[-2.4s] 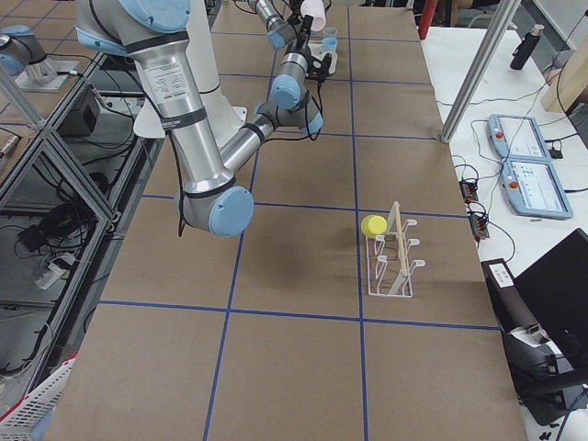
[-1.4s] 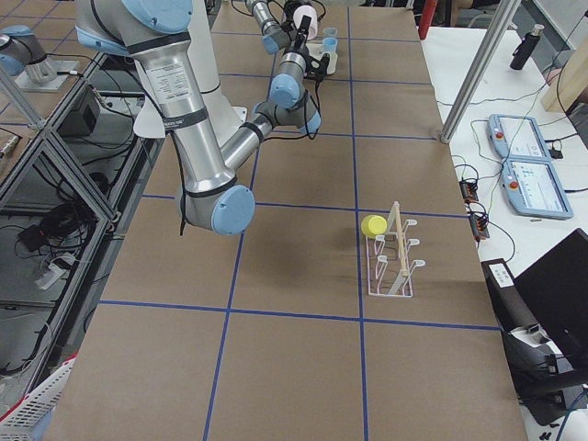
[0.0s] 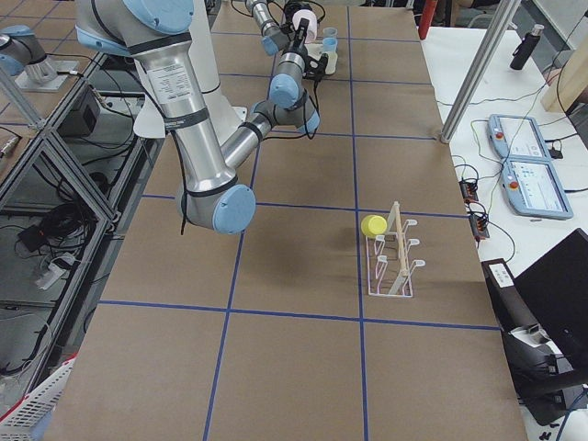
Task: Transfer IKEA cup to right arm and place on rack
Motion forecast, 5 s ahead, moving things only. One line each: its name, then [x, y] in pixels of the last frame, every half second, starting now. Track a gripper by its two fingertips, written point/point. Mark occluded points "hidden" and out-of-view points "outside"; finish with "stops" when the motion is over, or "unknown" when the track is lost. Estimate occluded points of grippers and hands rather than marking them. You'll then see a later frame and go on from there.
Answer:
pale pink cup: [304, 25] [305, 24] [318, 46] [337, 87] [353, 134] [368, 180] [375, 204] [376, 215] [378, 226] [379, 233] [380, 234]
robot's left gripper: [296, 29]/[297, 28] [289, 33]/[304, 18] [299, 33]/[317, 13] [322, 38]/[333, 20] [339, 42]/[347, 30] [352, 35]/[359, 26] [355, 31]/[362, 25] stops
robot's right gripper: [305, 21]/[300, 38] [305, 20]/[300, 38] [313, 31]/[310, 49] [335, 82]/[334, 102] [356, 130]/[357, 151] [366, 172]/[372, 192] [370, 198]/[376, 216] [373, 213]/[378, 231] [373, 218]/[379, 235] [376, 221]/[381, 238] [376, 223]/[381, 240]

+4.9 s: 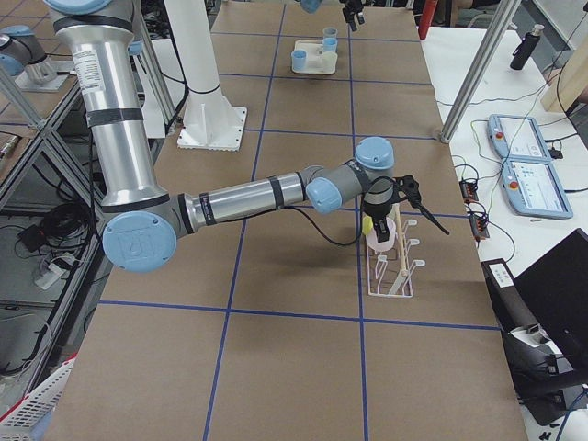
pale pink cup: [380, 234] [381, 236] [382, 236] [383, 235] [384, 231] [384, 234] [384, 237] [383, 241] [380, 244] stops
robot's right gripper: [376, 222]/[381, 240] [375, 224]/[380, 242] [376, 224]/[381, 241] [377, 224]/[382, 241] [378, 219]/[383, 237] [378, 222]/[383, 239] [380, 226]/[385, 243] [379, 226]/[384, 242] [380, 221]/[386, 239] [378, 216]/[386, 239] [379, 207]/[384, 231]

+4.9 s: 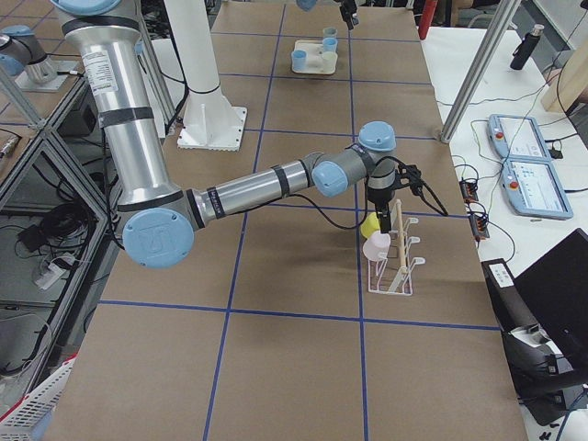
light blue cup: [299, 60] [299, 60] [299, 60] [299, 60] [299, 60] [300, 57] [301, 55] [306, 53] [311, 51] [315, 46] [318, 38]
robot's left gripper: [351, 30]/[355, 25] [342, 22]/[341, 26] [327, 22]/[326, 28] [309, 41]/[309, 47] [302, 48]/[302, 55] [300, 53]/[299, 56] [301, 47]/[301, 47] [311, 46]/[311, 46] [313, 47]/[313, 47] [312, 50]/[312, 49] [316, 45]/[316, 45]
robot's right gripper: [379, 208]/[384, 232] [378, 204]/[382, 228] [377, 203]/[382, 227] [375, 194]/[379, 218] [372, 192]/[377, 216] [372, 192]/[377, 216] [378, 180]/[379, 204] [376, 146]/[373, 170] [361, 106]/[357, 130] [352, 73]/[346, 99] [347, 56]/[341, 84]

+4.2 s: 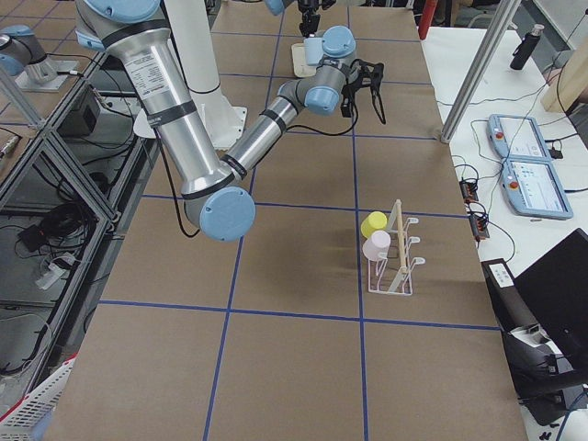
light blue cup: [313, 51] [317, 42] [320, 34] [323, 27] [324, 21] [322, 20] [318, 23] [315, 24] stops
robot's left gripper: [310, 48]/[310, 47] [314, 48]/[315, 48] [316, 42]/[317, 41] [317, 30]/[317, 29] [318, 23]/[319, 23] [315, 24]/[315, 24] [308, 28]/[309, 28] [305, 30]/[306, 30] [303, 31]/[304, 31] [302, 32]/[303, 32] [296, 35]/[308, 26]
robot's right gripper: [356, 88]/[350, 113] [350, 66]/[344, 93] [343, 46]/[337, 75] [335, 34]/[329, 63] [322, 28]/[317, 54] [315, 21]/[310, 47] [314, 19]/[309, 45] [313, 17]/[308, 43] [313, 18]/[308, 41] stops

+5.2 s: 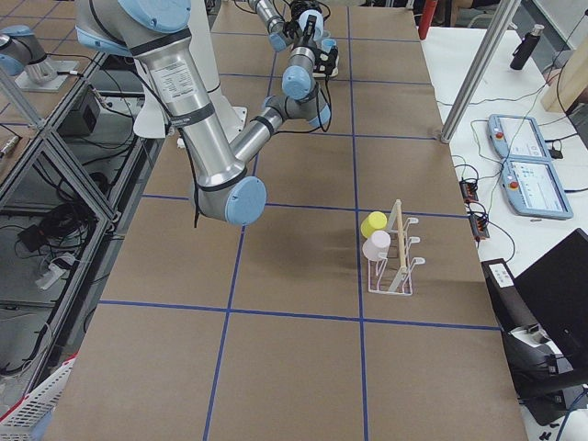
light blue cup: [311, 25] [321, 38] [337, 71] [356, 119] [375, 168] [383, 206] [381, 232] [383, 242] [386, 248] [385, 252] [383, 255]
robot's left gripper: [293, 36]/[311, 22] [304, 32]/[324, 14] [319, 35]/[334, 17] [333, 39]/[344, 25] [346, 35]/[354, 26] [357, 25]/[362, 21] [360, 16]/[363, 17] [361, 3]/[362, 9] outside/[358, 6] stops
robot's right gripper: [313, 19]/[309, 37] [318, 25]/[315, 44] [337, 65]/[335, 84] [363, 108]/[362, 129] [375, 159]/[377, 179] [378, 199]/[384, 219] [375, 221]/[383, 240] [380, 227]/[387, 246] [382, 234]/[389, 253] [384, 239]/[390, 258] [383, 242]/[388, 261]

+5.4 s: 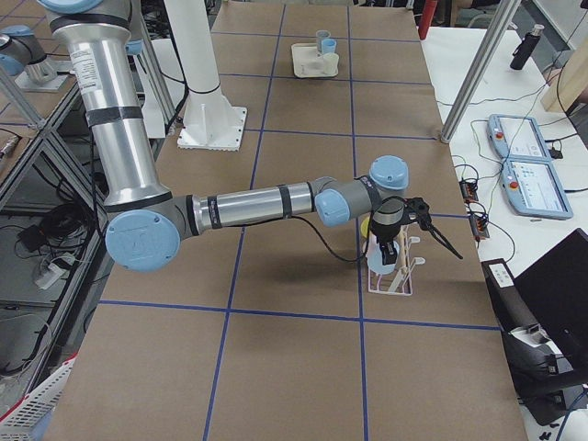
robot's left gripper: outside/[356, 4] outside/[356, 4] outside/[355, 4] outside/[355, 3] outside/[347, 2] outside/[336, 4] [330, 2]/[329, 11] [325, 6]/[325, 14] [325, 13]/[326, 21] [327, 19]/[327, 26] [326, 26]/[326, 34]
robot's right gripper: [380, 244]/[386, 262] [379, 246]/[385, 264] [378, 246]/[384, 266] [378, 242]/[386, 268] [381, 230]/[390, 256] [388, 217]/[396, 243] [390, 213]/[395, 240] [382, 215]/[387, 242] [363, 215]/[368, 242] stops

